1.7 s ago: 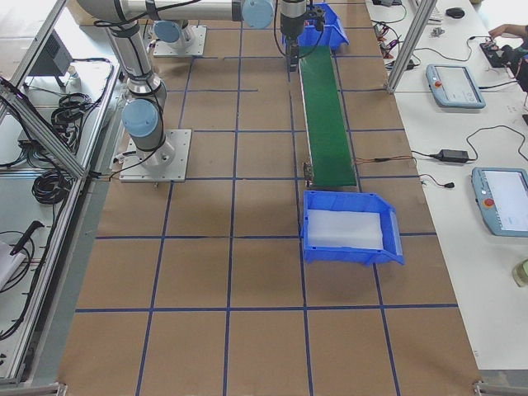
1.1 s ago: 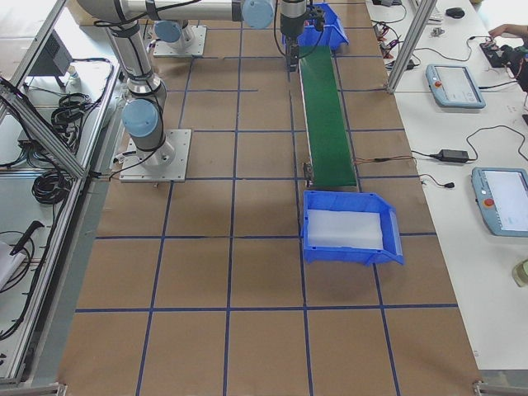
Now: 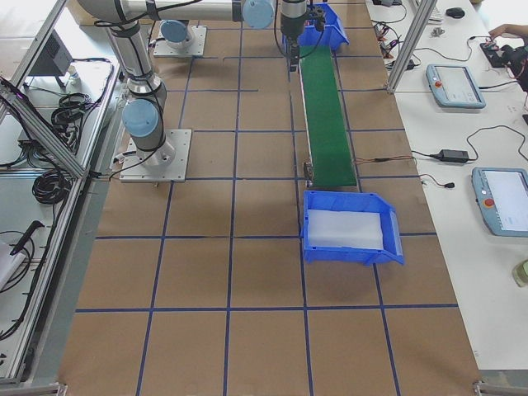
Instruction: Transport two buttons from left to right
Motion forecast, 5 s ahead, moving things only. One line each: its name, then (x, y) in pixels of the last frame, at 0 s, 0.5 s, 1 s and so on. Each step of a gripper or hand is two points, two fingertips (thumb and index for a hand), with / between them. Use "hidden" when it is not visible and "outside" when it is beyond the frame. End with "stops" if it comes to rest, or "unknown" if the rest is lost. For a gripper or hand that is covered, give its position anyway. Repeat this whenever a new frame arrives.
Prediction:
robot's left gripper: outside/(323, 1) (322, 6)/(321, 15) (321, 13)/(318, 23) (320, 19)/(316, 28) (317, 24)/(312, 32) (314, 27)/(309, 35) (312, 30)/(310, 34) (314, 15)/(312, 19) outside (316, 17)/(316, 21) (320, 48)/(321, 53)

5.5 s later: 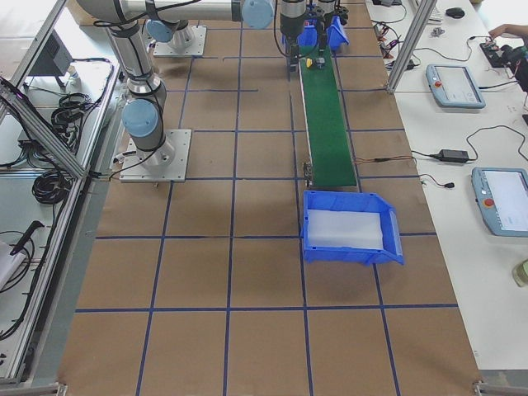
yellow-capped push button: (316, 63) (316, 65) (317, 67) (317, 69) (317, 70) (318, 72) (318, 74) (318, 76) (318, 78) stops
human hand: (494, 37)/(489, 35) (505, 37)/(500, 36) (516, 37)/(511, 36) outside outside outside (520, 35)/(514, 35) (509, 28)/(501, 30) (498, 26)/(490, 28) (494, 29)/(487, 29) (493, 30)/(487, 30)
robot's left gripper: (318, 44)/(320, 54) (321, 12)/(320, 22) outside/(314, 7) outside/(312, 7) (323, 0)/(311, 7) (311, 3)/(299, 7) (318, 3)/(305, 8) (322, 6)/(307, 9) (325, 11)/(308, 13) (321, 15)/(305, 15) (319, 18)/(303, 18)

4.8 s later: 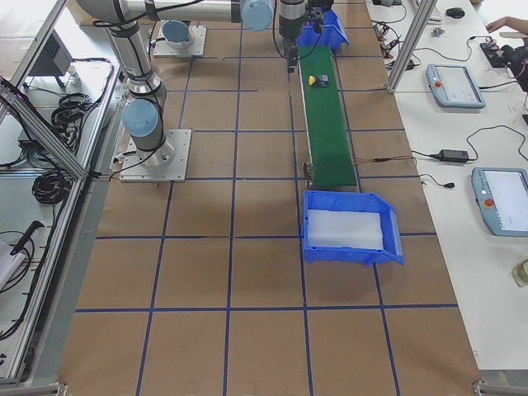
yellow-capped push button: (319, 81) (319, 83) (319, 85) (319, 87) (320, 89) (320, 91) (320, 93) (321, 95) (321, 97) stops

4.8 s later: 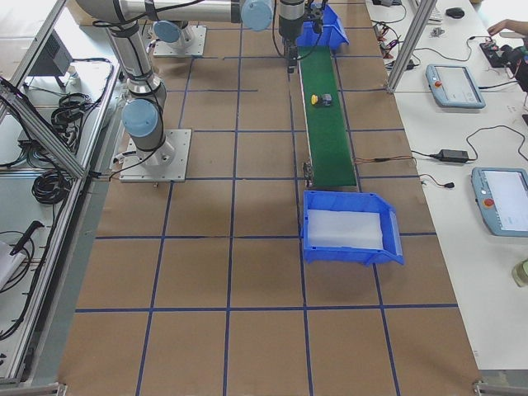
yellow-capped push button: (322, 100) (322, 102) (323, 104) (323, 106) (323, 108) (323, 110) (323, 113) (323, 115) (333, 130) (345, 147) (344, 169)
robot's left gripper: (321, 10)/(307, 14) (321, 17)/(309, 22) (322, 24)/(310, 29) (329, 34)/(318, 40) (330, 37)/(316, 44) (326, 27)/(312, 35) (316, 3)/(304, 12) outside outside outside outside
robot's right gripper: (287, 56)/(290, 72) (287, 56)/(290, 72) (297, 64)/(302, 80) (316, 79)/(321, 95) (334, 91)/(339, 107) (335, 99)/(340, 115) (331, 105)/(335, 119) (324, 112)/(326, 119) (335, 113)/(338, 121) (347, 135)/(352, 144) (350, 175)/(355, 185)

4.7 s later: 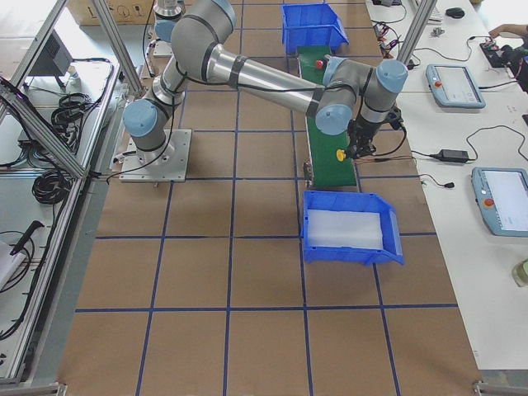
yellow-capped push button: (349, 153) (342, 178) (334, 202) (330, 216) (328, 221) (327, 226) stops
red-capped push button: (323, 62) (324, 64) (324, 66) (324, 68) (325, 70) (325, 72) (325, 74) (326, 76) (326, 78) stops
robot's right gripper: (351, 149)/(356, 158) (348, 185)/(353, 195) (340, 202)/(344, 213) (333, 213)/(336, 224) (331, 219)/(335, 229) (329, 220)/(333, 231) (329, 221)/(333, 231) (330, 221)/(334, 234) (334, 219)/(340, 234) (345, 197)/(352, 213) (354, 149)/(364, 162)

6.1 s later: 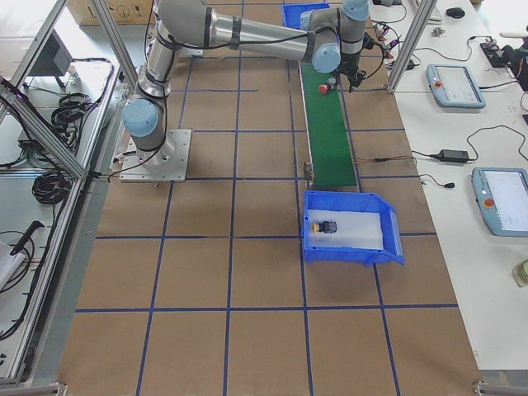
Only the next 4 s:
red-capped push button: (328, 87) (328, 89) (328, 91) (328, 94) (328, 96) (328, 98) (328, 99) stops
robot's right gripper: (337, 84)/(350, 91) (335, 84)/(348, 89) (334, 81)/(346, 86) (325, 87)/(338, 92) (323, 88)/(335, 94) (322, 90)/(332, 95) (321, 93)/(331, 98) (323, 95)/(330, 98) (326, 93)/(329, 95)

